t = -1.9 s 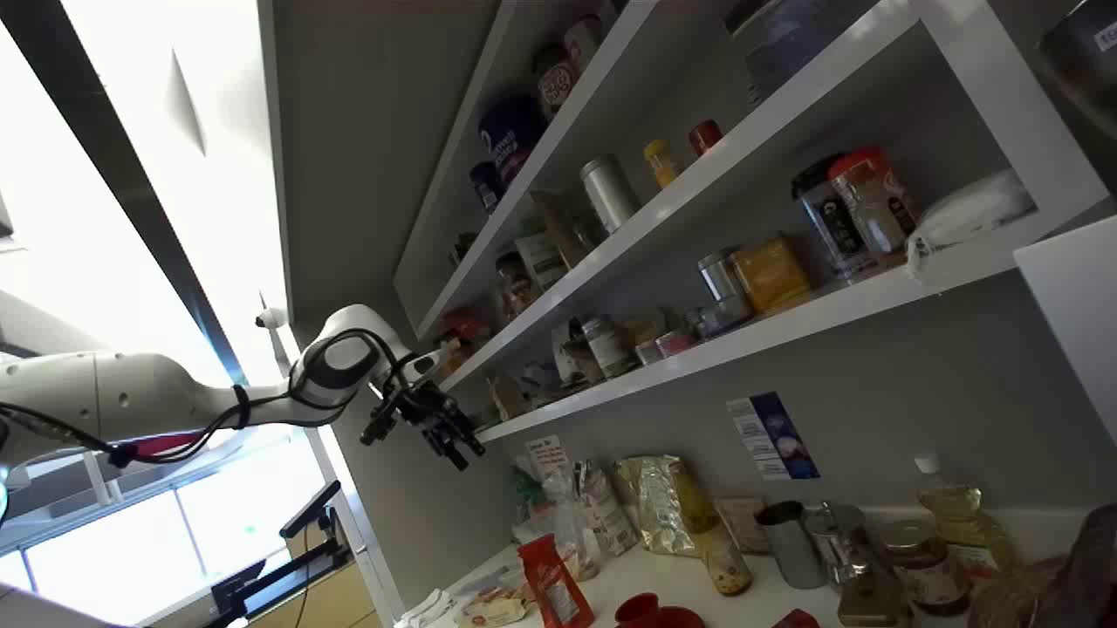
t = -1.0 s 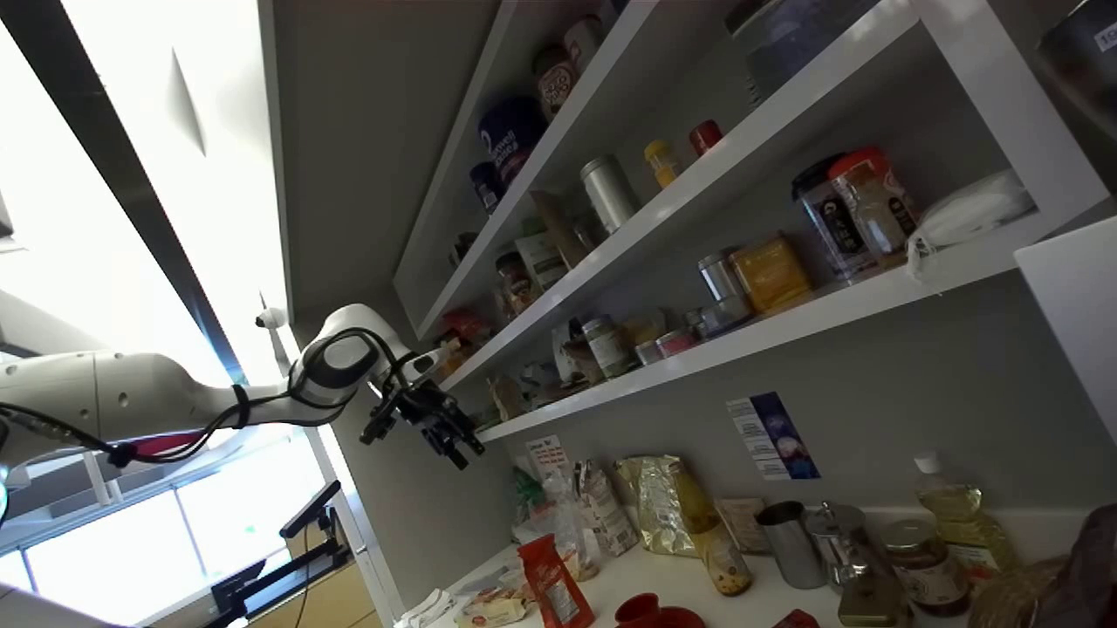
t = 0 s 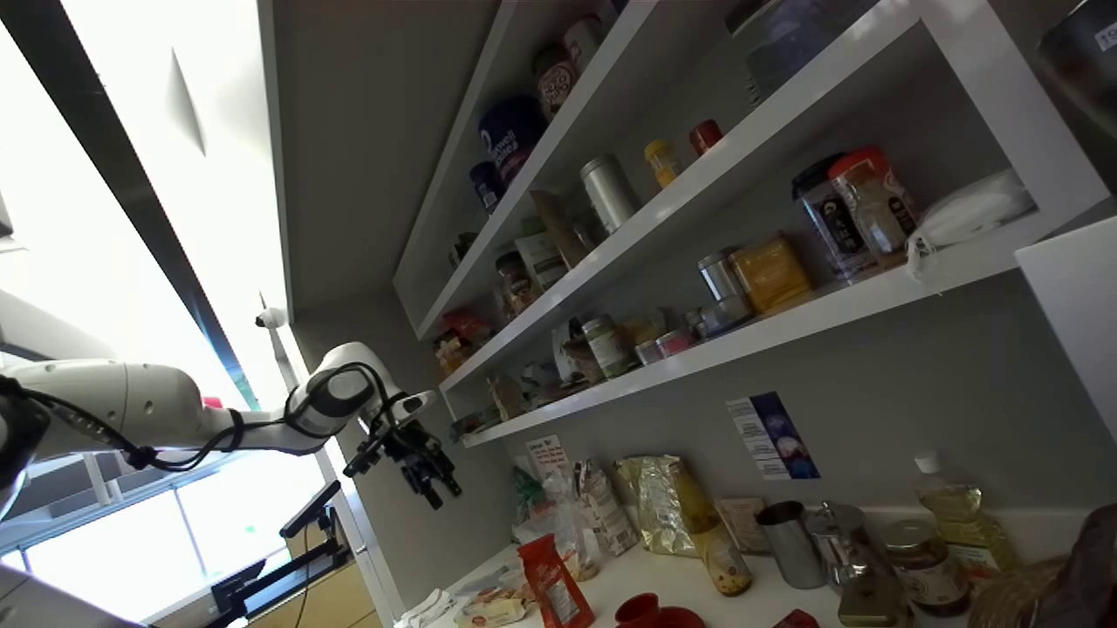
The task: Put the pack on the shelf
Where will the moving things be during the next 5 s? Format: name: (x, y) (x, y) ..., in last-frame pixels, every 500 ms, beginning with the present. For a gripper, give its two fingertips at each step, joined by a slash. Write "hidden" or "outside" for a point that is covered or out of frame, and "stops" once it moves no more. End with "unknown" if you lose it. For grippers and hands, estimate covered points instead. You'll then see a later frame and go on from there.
gripper: (462, 496)/(443, 506) (435, 529)/(419, 539) (449, 555)/(429, 564) (466, 594)/(442, 602) (470, 600)/(447, 607) (480, 626)/outside outside outside outside outside outside

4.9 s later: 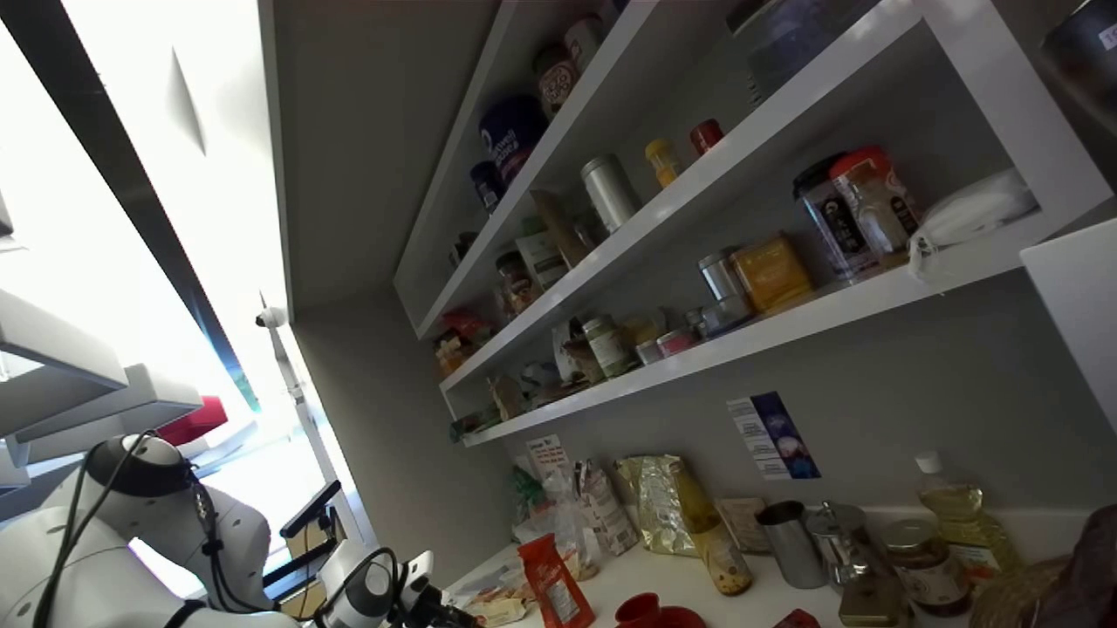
red pack: (555, 586) (555, 586) (555, 586) (555, 586) (554, 586) (552, 588) (550, 589) (537, 593) (510, 585) (509, 556) (524, 521)
gripper: outside (515, 604)/(492, 608) (521, 610)/(496, 618) (547, 596)/(524, 607) (545, 586)/(521, 597) (556, 581)/(536, 590) (548, 585)/(542, 588) (530, 598)/(530, 598) (498, 591)/(498, 591) (500, 556)/(499, 557) (512, 517)/(512, 517)

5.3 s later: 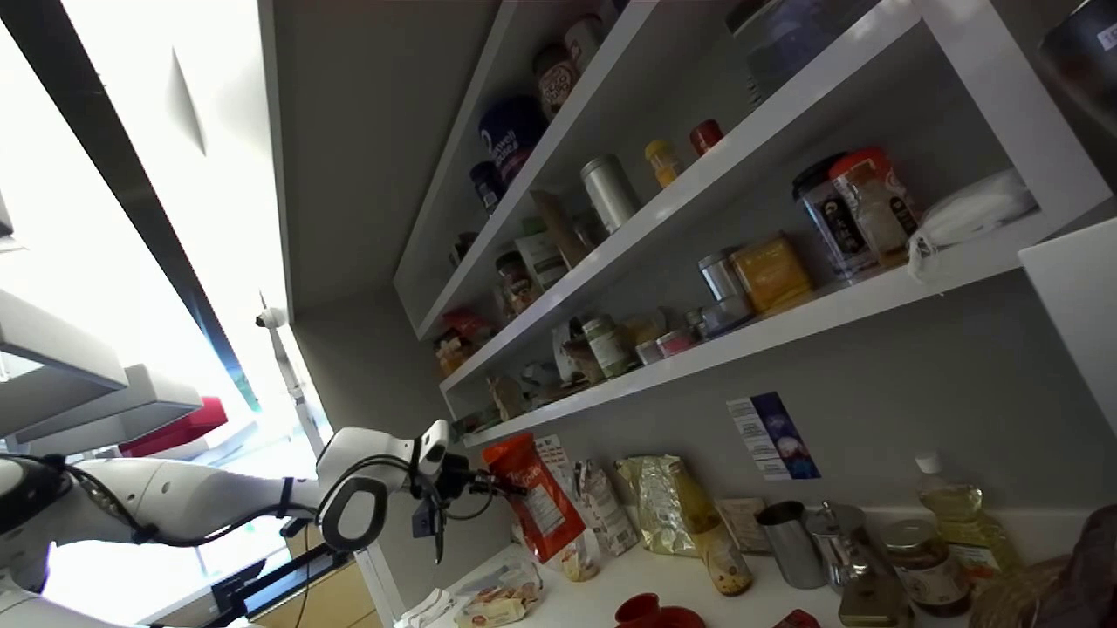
red pack: (536, 497) (578, 461) (618, 415) (634, 354) (645, 308) (674, 281) (715, 256) (733, 251) (747, 248) (756, 246) (757, 246)
gripper: (527, 494)/(526, 494) (567, 458)/(566, 458) (613, 414)/(613, 415) (620, 349)/(619, 350) (629, 296)/(628, 297) (660, 273)/(659, 274) (701, 250)/(700, 251) (733, 248)/(732, 248) (740, 247)/(738, 248) (739, 232)/(719, 253) (675, 252)/(652, 282)

